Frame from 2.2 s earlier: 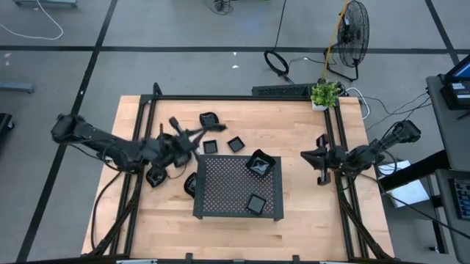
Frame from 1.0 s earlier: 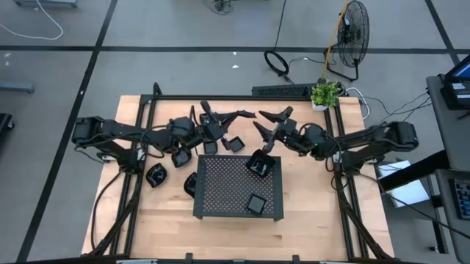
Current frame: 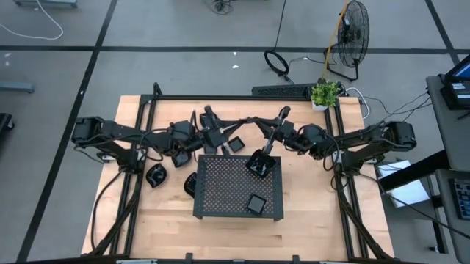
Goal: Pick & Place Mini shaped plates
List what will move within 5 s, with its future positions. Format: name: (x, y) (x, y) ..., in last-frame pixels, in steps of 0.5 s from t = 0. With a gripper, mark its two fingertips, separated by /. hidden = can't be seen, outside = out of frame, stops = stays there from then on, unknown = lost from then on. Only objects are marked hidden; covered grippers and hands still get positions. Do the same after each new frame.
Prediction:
small black square plate: (250, 120) (248, 152) (247, 184) (254, 205) (258, 210) (255, 204) (251, 202) (254, 202) (255, 196) (258, 195) (260, 196)
small black square plate: (256, 205) (256, 205) (256, 205) (256, 205) (253, 203) (249, 200) (249, 200) (259, 198) stops
robot's left gripper: (242, 121)/(243, 122) (232, 116)/(239, 126) (205, 126)/(216, 136) (209, 137)/(218, 146) (210, 139)/(220, 149) stops
robot's right gripper: (254, 119)/(254, 118) (253, 121)/(253, 121) (245, 166)/(245, 166) (264, 201)/(264, 201) (260, 202)/(260, 202) (254, 200)/(254, 200) (252, 201)/(252, 201) (256, 199)/(256, 199) (255, 192)/(255, 192) (266, 189)/(266, 189) (265, 189)/(266, 187)

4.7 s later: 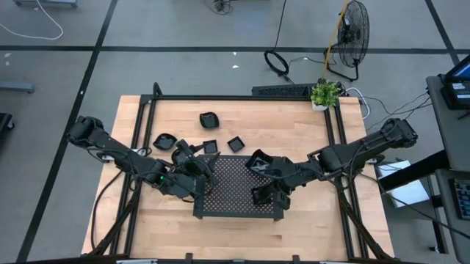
small black square plate: (210, 147) (210, 147) (210, 147) (210, 147) (210, 147) (210, 147) (209, 147) (207, 147) (208, 147) (210, 142) (211, 131)
robot's left gripper: (212, 141)/(221, 151) (212, 141)/(221, 151) (212, 141)/(221, 151) (207, 131)/(215, 140) (201, 128)/(208, 135) (201, 139)/(207, 144) (200, 140)/(207, 145) (202, 141)/(209, 146) (204, 142)/(208, 146) (207, 141)/(207, 141) (204, 127)/(205, 127)
robot's right gripper: (266, 190)/(266, 189) (264, 190)/(265, 187) (264, 187)/(265, 183) (266, 186)/(266, 182) (267, 187)/(267, 183) (265, 188)/(265, 183) (264, 187)/(264, 183) stops

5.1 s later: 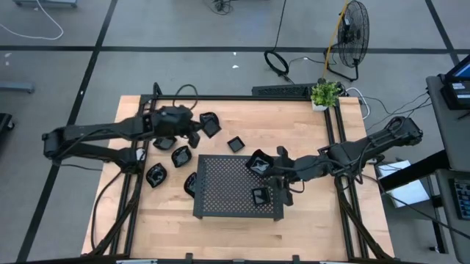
small black square plate: (211, 128) (211, 133) (211, 136) (213, 139) (214, 141) (217, 153) (228, 178) (256, 206) (259, 197) stops
robot's left gripper: (205, 125)/(205, 125) (205, 128)/(205, 128) (206, 137)/(206, 137) (206, 139)/(206, 139) (207, 135)/(208, 138) (195, 127)/(200, 133) (180, 128)/(189, 135) (188, 128)/(196, 135) (193, 129)/(200, 137) stops
robot's right gripper: (260, 182)/(260, 177) (229, 165)/(232, 151) (218, 147)/(221, 137) (219, 141)/(221, 135) (219, 137)/(220, 137) (219, 139)/(220, 139) (233, 173)/(233, 173) (259, 199)/(259, 199) (262, 190)/(262, 190) stops

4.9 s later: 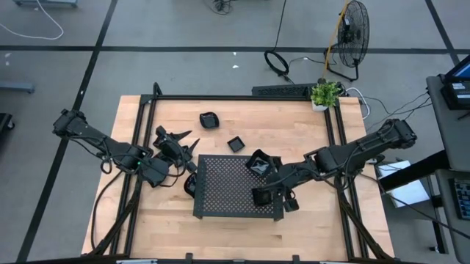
robot's left gripper: (193, 130)/(200, 138) (194, 131)/(201, 139) (195, 130)/(202, 138) (207, 122)/(212, 129) (208, 121)/(212, 127) (220, 134)/(222, 140) (229, 139)/(231, 145) (231, 139)/(233, 144) (232, 140)/(236, 144) (231, 137)/(235, 142) (233, 139)/(233, 139)
robot's right gripper: (264, 192)/(264, 192) (263, 194)/(262, 190) (260, 188)/(258, 179) (262, 181)/(260, 173) (264, 146)/(265, 138) (267, 145)/(269, 138) (273, 144)/(275, 137) stops

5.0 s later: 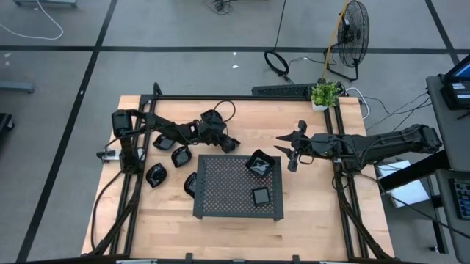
small black square plate: (232, 144) (231, 145) (225, 138) (220, 133) (225, 154) (254, 191) (258, 193) (262, 194) stops
robot's left gripper: (233, 139)/(233, 139) (232, 138)/(232, 138) (223, 128)/(223, 128) (219, 125)/(219, 125) (224, 146)/(224, 146) (257, 184)/(257, 184) (264, 184)/(264, 184) (265, 187)/(265, 188) (264, 182)/(263, 190) (241, 176)/(240, 185) (235, 184)/(234, 194)
robot's right gripper: (274, 145)/(276, 138) (274, 145)/(276, 139) (274, 145)/(276, 139) (274, 145)/(276, 138) (274, 145)/(276, 138) (273, 144)/(275, 137) (276, 142)/(278, 135) (276, 142)/(278, 135) (276, 142)/(278, 135) (278, 171)/(277, 163) (274, 190)/(273, 181)

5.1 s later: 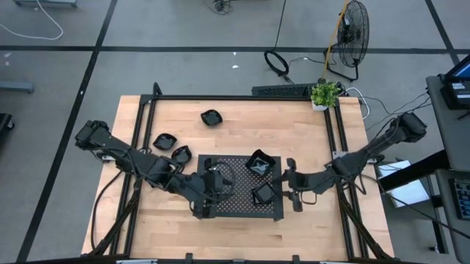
robot's left gripper: (235, 184)/(234, 194) (234, 183)/(234, 193) (234, 183)/(234, 193) (196, 163)/(196, 173) (180, 161)/(179, 169) (176, 160)/(174, 168) (179, 144)/(180, 151) (185, 149)/(187, 157) (189, 153)/(190, 160) (187, 139)/(189, 145) (184, 121)/(188, 126)
robot's right gripper: (272, 192)/(271, 183) (274, 196)/(273, 187) (275, 202)/(272, 193) (298, 194)/(294, 185) (306, 185)/(302, 176) (308, 178)/(305, 169) stops

